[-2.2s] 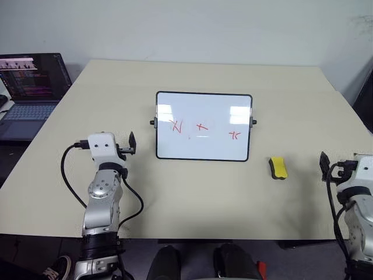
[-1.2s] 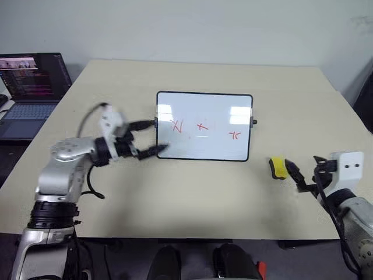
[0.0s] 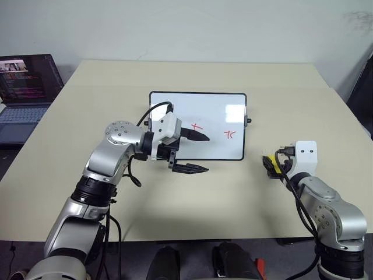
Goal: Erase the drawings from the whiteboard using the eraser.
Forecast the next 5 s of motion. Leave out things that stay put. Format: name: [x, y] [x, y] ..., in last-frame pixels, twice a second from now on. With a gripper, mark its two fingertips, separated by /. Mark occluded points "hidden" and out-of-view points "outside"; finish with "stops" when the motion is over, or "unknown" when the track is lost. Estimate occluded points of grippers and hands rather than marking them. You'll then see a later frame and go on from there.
yellow and black eraser: [273, 167] [274, 166] [275, 164] [261, 157] [222, 140] [183, 124] [168, 124] [167, 128] [171, 128] [175, 126] [174, 124]
left gripper: [210, 139]/[209, 170] [209, 140]/[209, 170] [207, 143]/[208, 172] [195, 142]/[199, 169] [167, 137]/[178, 159] [140, 132]/[156, 150] [137, 134]/[155, 150] [140, 136]/[157, 153] [144, 137]/[161, 154] stops
right gripper: [262, 156]/[288, 152] [263, 157]/[286, 153] [265, 156]/[283, 153] [251, 150]/[265, 147] [212, 139]/[226, 132] [174, 127]/[186, 118] [161, 127]/[172, 118] [160, 131]/[170, 121] [165, 130]/[174, 121] [168, 129]/[178, 119] [166, 127]/[177, 117]

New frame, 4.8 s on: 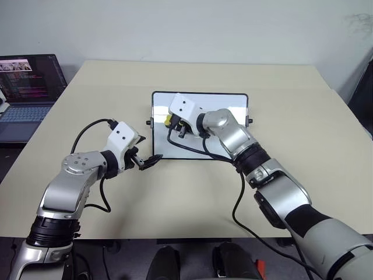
yellow and black eraser: [174, 123] [175, 127] [179, 123] [181, 124] [180, 125] [175, 135] [174, 136] [175, 124] [182, 123] [216, 133] [219, 148]
left gripper: [146, 138]/[163, 155] [148, 138]/[164, 155] [149, 138]/[166, 156] [152, 138]/[168, 156] [151, 138]/[167, 156] [150, 141]/[167, 158] [151, 140]/[167, 158] [152, 140]/[167, 158] [153, 140]/[169, 158] [159, 139]/[174, 158] [161, 136]/[175, 156]
right gripper: [166, 125]/[177, 116] [166, 129]/[178, 120] [170, 126]/[181, 116] [173, 127]/[184, 117] [173, 128]/[183, 118] [168, 138]/[178, 128] [167, 139]/[177, 129] [167, 127]/[177, 117] [172, 124]/[184, 115] [204, 131]/[217, 125] [208, 146]/[221, 139]

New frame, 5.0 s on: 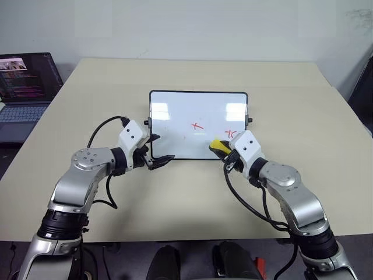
yellow and black eraser: [220, 149] [206, 134] [197, 127] [199, 133] [198, 141] [199, 140] [208, 126] [200, 132] [189, 144] [203, 123] [209, 131]
left gripper: [161, 136]/[175, 156] [162, 136]/[177, 155] [164, 136]/[178, 155] [164, 136]/[178, 156] [164, 137]/[179, 156] [165, 137]/[179, 156] [166, 137]/[180, 157] [167, 138]/[180, 159] [165, 142]/[179, 160] [165, 142]/[179, 160] [170, 137]/[184, 157]
right gripper: [209, 147]/[222, 141] [196, 133]/[208, 127] [188, 127]/[200, 120] [189, 133]/[201, 126] [188, 142]/[200, 135] [189, 141]/[201, 133] [199, 126]/[210, 119] [191, 132]/[202, 125] [180, 145]/[191, 137] [194, 123]/[205, 116] [198, 128]/[211, 123]

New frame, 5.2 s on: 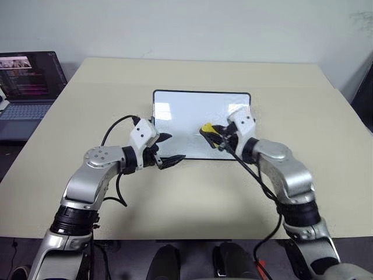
yellow and black eraser: [211, 135] [238, 154] [234, 152] [235, 144] [238, 134] [234, 132] [227, 141] [223, 145] [231, 135] [230, 142] [227, 137]
left gripper: [173, 135]/[186, 156] [182, 136]/[193, 157] [185, 138]/[195, 160] [185, 141]/[195, 162] [185, 141]/[195, 163] [185, 142]/[196, 163] [185, 143]/[196, 164] [185, 144]/[196, 165] stops
right gripper: [199, 130]/[213, 125] [227, 150]/[240, 146] [224, 148]/[237, 144] [226, 140]/[238, 136] [229, 131]/[242, 127] [225, 129]/[237, 125] [218, 138]/[230, 133] [214, 143]/[226, 138] [222, 134]/[234, 129] [221, 139]/[233, 135] [218, 134]/[231, 130]

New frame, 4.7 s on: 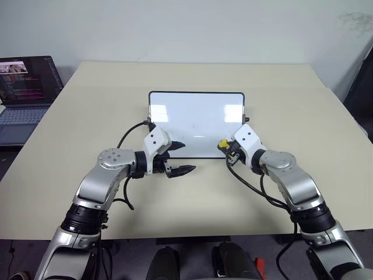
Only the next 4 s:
yellow and black eraser: [227, 149] [228, 129] [224, 137] [235, 133] [264, 155] [277, 163] [280, 164] stops
left gripper: [186, 145]/[196, 167] [187, 145]/[198, 167] [187, 145]/[198, 166] [186, 142]/[196, 163] [205, 148]/[212, 173] [222, 147]/[227, 175] [226, 146]/[230, 173] [189, 147]/[201, 165] [143, 148]/[166, 155]
right gripper: [217, 146]/[230, 142] [219, 126]/[231, 122] [222, 128]/[227, 127] [234, 124]/[237, 122] [264, 146]/[267, 144] [276, 154]/[280, 152] [280, 151]/[292, 150] [275, 158]/[295, 157] [269, 168]/[295, 167]

